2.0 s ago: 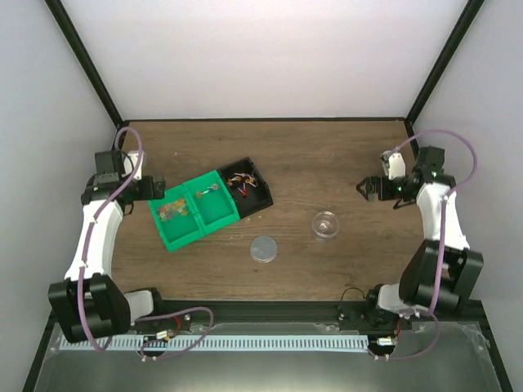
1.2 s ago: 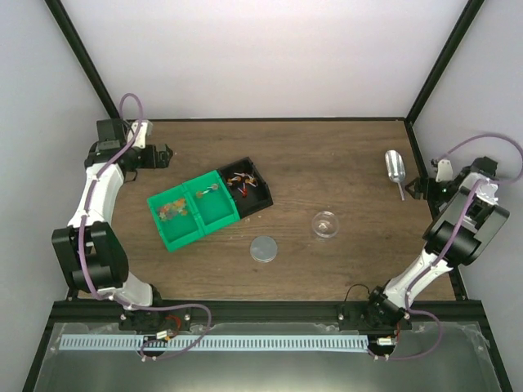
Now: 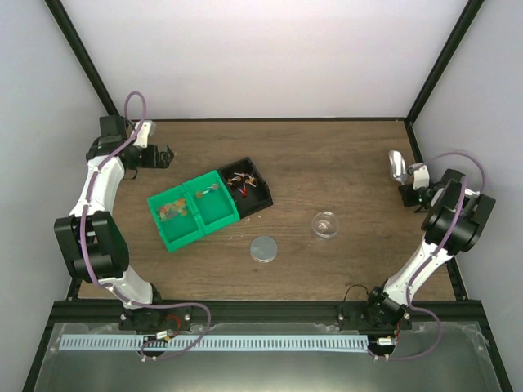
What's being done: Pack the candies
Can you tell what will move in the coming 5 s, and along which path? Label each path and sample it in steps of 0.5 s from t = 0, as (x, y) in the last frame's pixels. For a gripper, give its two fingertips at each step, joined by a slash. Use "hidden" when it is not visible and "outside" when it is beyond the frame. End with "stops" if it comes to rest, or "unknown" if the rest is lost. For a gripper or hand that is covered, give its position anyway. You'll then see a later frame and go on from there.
metal scoop: (399, 172) (394, 159) (315, 154) (270, 182) (262, 193) (260, 194) stops
robot's left gripper: (145, 154)/(172, 155) (146, 149)/(173, 151) (180, 140)/(200, 155) (220, 149)/(230, 174) (241, 171)/(242, 204) (247, 179)/(246, 209) (249, 184)/(249, 205) stops
robot's right gripper: (399, 188)/(402, 187) (396, 176)/(398, 176) (331, 169)/(332, 168) (289, 193)/(290, 191) (281, 202)/(282, 200) (277, 203)/(277, 201) (276, 203)/(276, 201) (277, 206)/(279, 195) (278, 205)/(280, 191) (276, 204)/(277, 193) (276, 199)/(276, 194)

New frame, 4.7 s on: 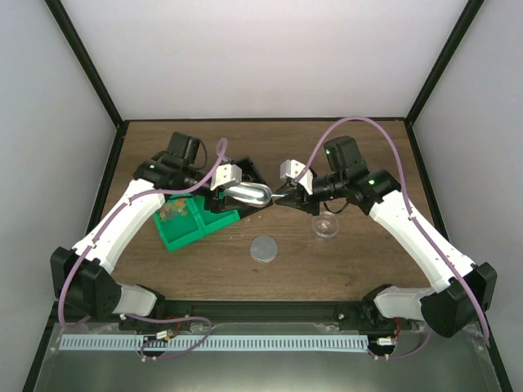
metal scoop: (256, 194) (256, 194) (258, 193) (263, 192) (268, 190) (270, 189) (266, 190) (266, 192) (266, 193) (264, 191) (258, 186)
green two-compartment bin: (194, 211) (194, 211) (194, 211) (194, 211) (194, 211) (198, 213) (204, 219) stops
robot's left gripper: (248, 186)/(247, 206) (248, 185)/(248, 205) (246, 178)/(248, 206) (196, 159)/(214, 174) (189, 176)/(201, 186) (194, 180)/(202, 183) (197, 189)/(205, 192) (198, 183)/(206, 187) (200, 183)/(208, 186) stops
robot's right gripper: (276, 201)/(277, 194) (276, 200)/(276, 193) (276, 197)/(276, 195) (286, 192)/(288, 190) (283, 198)/(284, 197) (280, 193)/(281, 192) (275, 192)/(276, 190) (273, 188)/(274, 186) (271, 192)/(272, 190) (268, 190)/(269, 188) (263, 188)/(264, 186)

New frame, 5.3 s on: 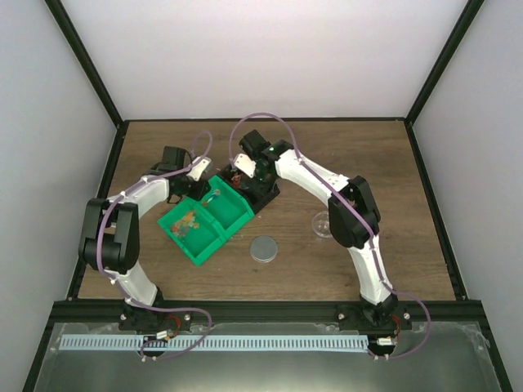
metal scoop: (253, 181) (251, 187) (254, 189) (254, 184) (259, 183) (276, 175) (318, 181) (333, 210) (341, 225) (343, 232) (344, 227)
robot's left gripper: (203, 186)/(210, 189) (207, 191)/(213, 194) (206, 192)/(212, 195) (204, 191)/(210, 194) (202, 189)/(211, 193) (200, 182)/(213, 188) (199, 177)/(213, 184) stops
robot's right gripper: (257, 187)/(258, 185) (258, 192)/(259, 191) (262, 197)/(263, 196) (265, 192)/(267, 191) (268, 193)/(269, 191) (289, 178)/(290, 177) (337, 196)/(339, 194) (351, 227)/(352, 225) (357, 238)/(358, 236) (357, 241)/(359, 239) (356, 235)/(358, 234)

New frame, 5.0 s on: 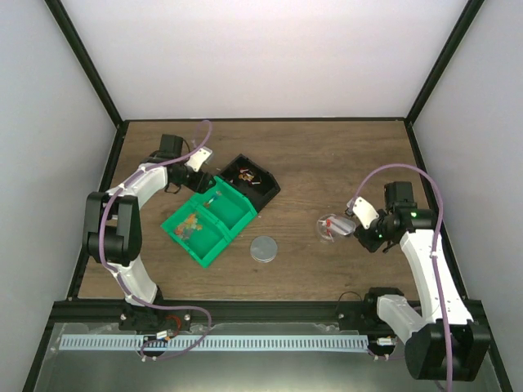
metal scoop: (344, 227) (342, 228) (336, 218) (334, 211) (332, 190) (289, 184) (270, 186) (265, 190) (268, 192) (270, 194) (265, 189)
green two-compartment bin: (209, 222) (209, 222) (209, 222) (209, 222) (209, 222) (209, 222) (209, 222) (209, 222) (212, 223) (218, 228) (221, 229)
black bin: (248, 183) (248, 183) (248, 183) (248, 183) (248, 183) (248, 183) (248, 183) (248, 183) (252, 184) (256, 187) (259, 188)
clear round jar: (330, 228) (329, 228) (324, 220) (320, 215) stops
robot's left gripper: (201, 175)/(214, 183) (200, 175)/(213, 182) (199, 175)/(213, 182) (198, 175)/(211, 182) (198, 175)/(211, 182) (198, 175)/(212, 181) (201, 177)/(215, 183) (204, 180)/(217, 186) (209, 189)/(221, 194) (216, 194)/(227, 199) (218, 196)/(229, 201)
robot's right gripper: (356, 234)/(357, 233) (354, 235)/(355, 233) (344, 227)/(345, 226) (346, 214)/(347, 213) (349, 205)/(350, 203) (297, 186)/(298, 185) (277, 191)/(278, 190) (270, 191)/(271, 190) (276, 193)/(277, 192) (278, 195)/(280, 194) (272, 191)/(273, 189)

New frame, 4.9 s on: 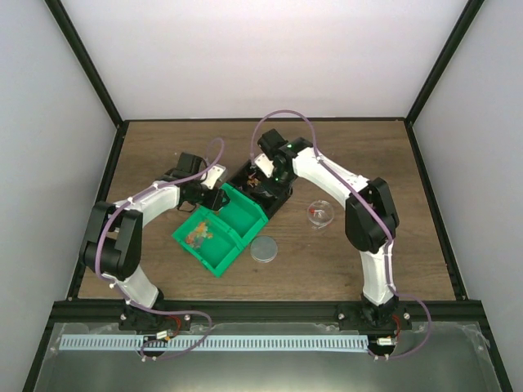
metal scoop: (266, 190) (258, 184) (257, 189) (262, 183) (263, 186) (262, 181) (289, 183) (324, 188) (338, 208) (344, 220) (346, 219)
robot's left gripper: (218, 196)/(229, 201) (218, 196)/(228, 201) (218, 197)/(228, 202) (217, 195)/(228, 201) (217, 197)/(227, 203) (216, 197)/(227, 203) (213, 189)/(231, 200) (212, 182)/(232, 194) (213, 179)/(233, 191) stops
robot's right gripper: (273, 192)/(274, 190) (265, 189)/(266, 188) (264, 196)/(265, 195) (271, 192)/(273, 191) (272, 194)/(273, 193) (273, 192)/(275, 191) (295, 177)/(296, 176) (345, 190)/(347, 189) (353, 224)/(354, 223) (355, 231)/(357, 229) (356, 226)/(357, 225)

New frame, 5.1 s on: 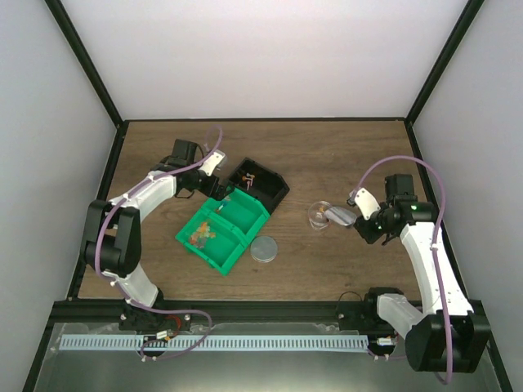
metal scoop: (346, 218) (331, 201) (287, 183) (275, 187) (267, 186) (256, 179) (254, 184) (254, 184) (254, 182) (265, 169) (304, 173)
robot's left gripper: (213, 176)/(233, 189) (212, 178)/(232, 190) (212, 181)/(231, 192) (213, 185)/(231, 194) (216, 185)/(233, 193) (218, 186)/(233, 194) (219, 187)/(233, 194) (218, 187)/(232, 194) (213, 184)/(228, 192) (211, 180)/(230, 189) (210, 167)/(229, 178)
robot's right gripper: (356, 226)/(358, 224) (343, 209)/(344, 207) (298, 188)/(300, 187) (287, 192)/(288, 191) (278, 190)/(279, 189) (266, 185)/(267, 184) (259, 192)/(260, 191) (259, 191)/(260, 190) (264, 191)/(265, 190) (272, 175)/(273, 174) (314, 182)/(315, 181)

